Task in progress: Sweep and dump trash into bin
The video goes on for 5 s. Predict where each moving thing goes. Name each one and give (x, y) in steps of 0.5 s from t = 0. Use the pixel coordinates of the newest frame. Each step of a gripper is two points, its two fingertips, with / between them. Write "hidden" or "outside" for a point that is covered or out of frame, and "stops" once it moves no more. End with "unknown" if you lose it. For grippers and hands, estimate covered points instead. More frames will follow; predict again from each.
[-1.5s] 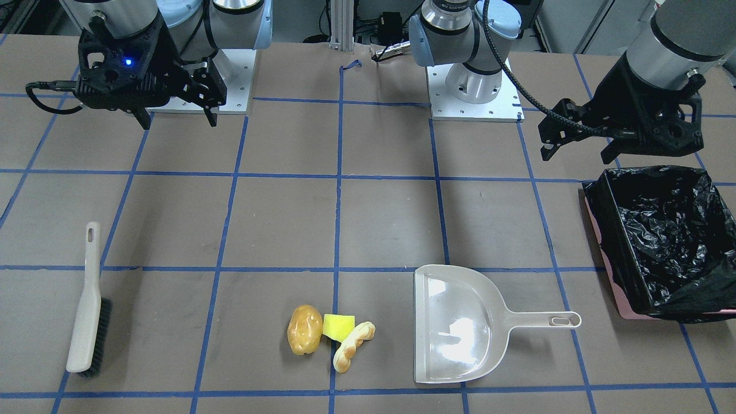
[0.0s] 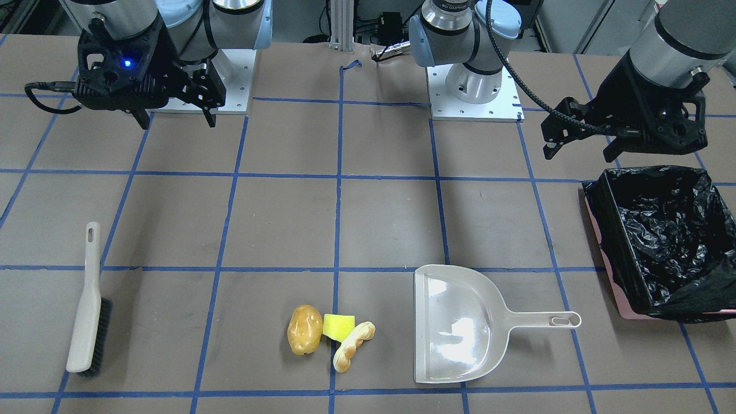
robot's left gripper: (602, 159)/(547, 156) (602, 159)/(547, 156) (601, 159)/(546, 156) (601, 159)/(546, 156) (601, 159)/(546, 156) (601, 159)/(546, 156) (601, 159)/(546, 156) (599, 169)/(544, 165) (594, 233)/(541, 218) (591, 301)/(546, 266) (566, 332)/(545, 286)
robot's right gripper: (212, 124)/(152, 126) (211, 123)/(151, 125) (206, 128)/(146, 130) (151, 151)/(93, 147) (121, 182)/(64, 182) (101, 211)/(47, 219) (103, 234)/(53, 242) (111, 244)/(64, 251) (113, 246)/(71, 251) (112, 247)/(76, 251) (106, 250)/(85, 252)

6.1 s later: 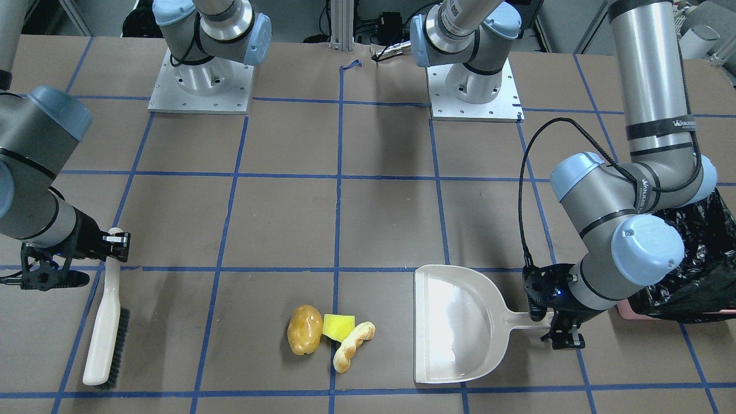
white hand brush: (107, 317) (149, 317) (189, 316) (221, 313) (253, 310) (275, 314) (292, 316) (309, 318) (326, 319) (347, 316) (369, 309)
brown potato: (305, 330) (305, 330) (305, 330) (305, 330) (305, 330) (305, 330) (320, 329) (336, 327) (354, 326) (373, 322) (396, 317)
yellow sponge piece: (338, 327) (338, 327) (338, 327) (338, 327) (338, 327) (338, 327) (352, 324) (366, 322) (382, 320) (402, 319) (424, 317)
curved bread piece: (353, 346) (353, 346) (353, 346) (353, 346) (353, 346) (353, 346) (358, 348) (362, 351) (368, 353) (380, 353) (401, 348)
robot's right gripper: (124, 257)/(111, 258) (164, 259)/(151, 259) (205, 257)/(192, 257) (241, 252)/(229, 252) (269, 251)/(257, 251) (288, 254)/(276, 255) (304, 253)/(292, 253) (318, 258)/(307, 258) (337, 263)/(325, 263) (352, 259)/(340, 259) (378, 254)/(366, 254)

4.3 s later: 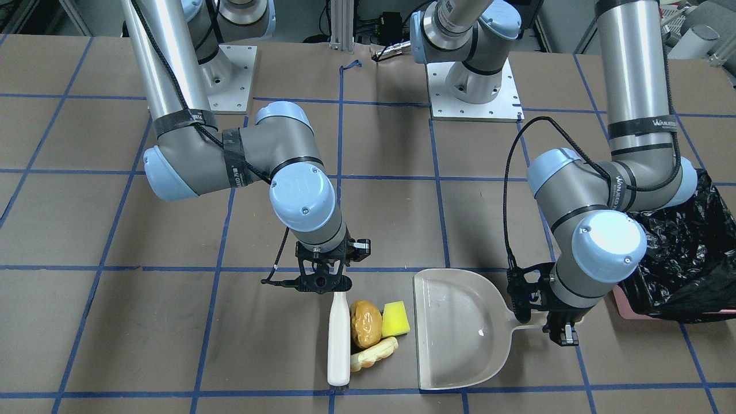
white hand brush: (339, 319) (361, 311) (386, 306) (410, 301) (426, 297) (435, 292) (427, 289) (382, 291) (312, 296) (240, 302) (163, 308)
brown potato: (366, 324) (387, 319) (412, 312) (435, 306) (447, 304) stops
yellow sponge piece: (394, 319) (416, 319) (440, 312) (462, 307) (474, 308) (482, 308) stops
curved bread piece: (373, 354) (393, 350) (417, 345) (440, 340) (455, 339) (465, 338) stops
robot's right gripper: (347, 261)/(335, 261) (368, 255)/(356, 255) (395, 251)/(383, 251) (418, 246)/(406, 246) (436, 243)/(424, 242) (450, 238)/(438, 237) (443, 235)/(430, 234) (421, 232)/(409, 230) (354, 229)/(341, 227) (253, 227)/(240, 226) (154, 235)/(140, 235)

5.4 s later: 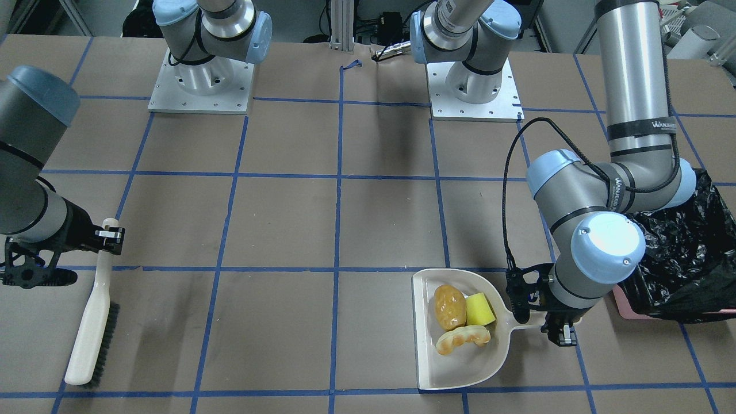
robot's right gripper: (120, 250)/(107, 250) (110, 257)/(97, 257) (109, 256)/(95, 257) (106, 257)/(93, 257) (106, 257)/(93, 257) (107, 257)/(93, 257) (113, 256)/(84, 256) (103, 246)/(51, 245) (108, 199)/(51, 197) (147, 164)/(87, 163) (167, 148)/(106, 149)

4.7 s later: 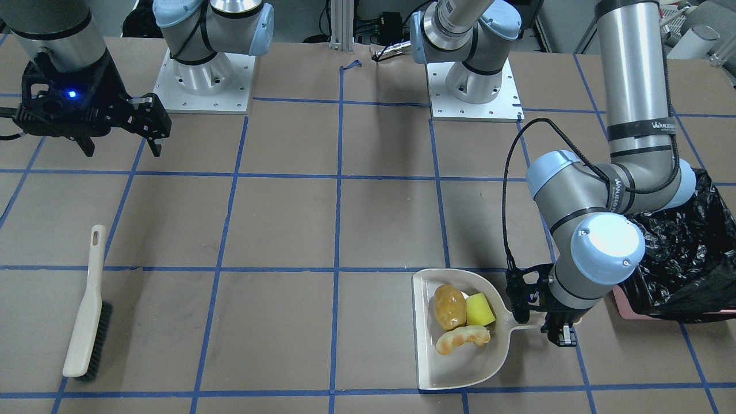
white dustpan: (470, 328) (470, 328) (470, 328) (470, 328) (470, 328) (487, 320) (507, 310) (542, 292) (612, 252) (682, 212) (712, 202)
brown potato: (451, 307) (451, 307) (451, 307) (451, 307) (451, 307) (465, 298) (482, 287) (515, 268) (585, 228) (656, 189) (688, 178)
yellow sponge piece: (480, 309) (480, 309) (480, 309) (480, 309) (480, 309) (494, 300) (513, 289) (547, 269) (619, 230) (690, 191) (721, 180)
curved bread piece: (462, 338) (462, 338) (462, 338) (462, 338) (462, 338) (479, 330) (499, 320) (535, 300) (608, 259) (682, 218) (712, 207)
robot's left gripper: (544, 331)/(540, 315) (544, 331)/(540, 315) (544, 331)/(540, 315) (544, 331)/(541, 315) (544, 331)/(541, 315) (546, 331)/(542, 315) (568, 323)/(562, 307) (625, 284)/(618, 267) (728, 227)/(719, 212) outside outside
robot's right gripper: (158, 154)/(96, 154) (174, 143)/(114, 145) (181, 136)/(123, 138) (189, 135)/(132, 139) (188, 137)/(131, 140) (187, 137)/(130, 140) (186, 137)/(129, 139) (187, 137)/(130, 139) (188, 137)/(132, 139) (188, 137)/(131, 139) (178, 137)/(120, 137)

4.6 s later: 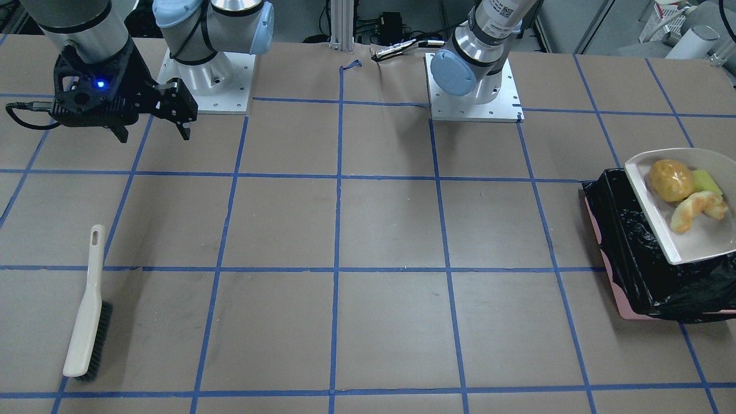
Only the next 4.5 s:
white dustpan: (697, 204) (715, 201) (724, 205) (730, 208) (732, 207) (733, 205) (723, 212) (708, 222) (693, 233) (618, 261)
brown potato: (670, 181) (692, 177) (704, 181) (704, 188) (658, 201) (649, 204) hidden hidden hidden (649, 204)
yellow sponge piece: (705, 183) (726, 179) hidden hidden (689, 215) (685, 222) hidden hidden hidden hidden
curved bread piece: (697, 209) (715, 206) (725, 212) (725, 221) (689, 239) (674, 250) hidden hidden hidden (670, 253)
robot's left gripper: outside outside outside outside outside outside outside outside outside (707, 272)/(696, 255)
robot's right gripper: (187, 137)/(130, 139) (176, 136)/(117, 137) (175, 130)/(115, 131) (185, 128)/(127, 131) stops

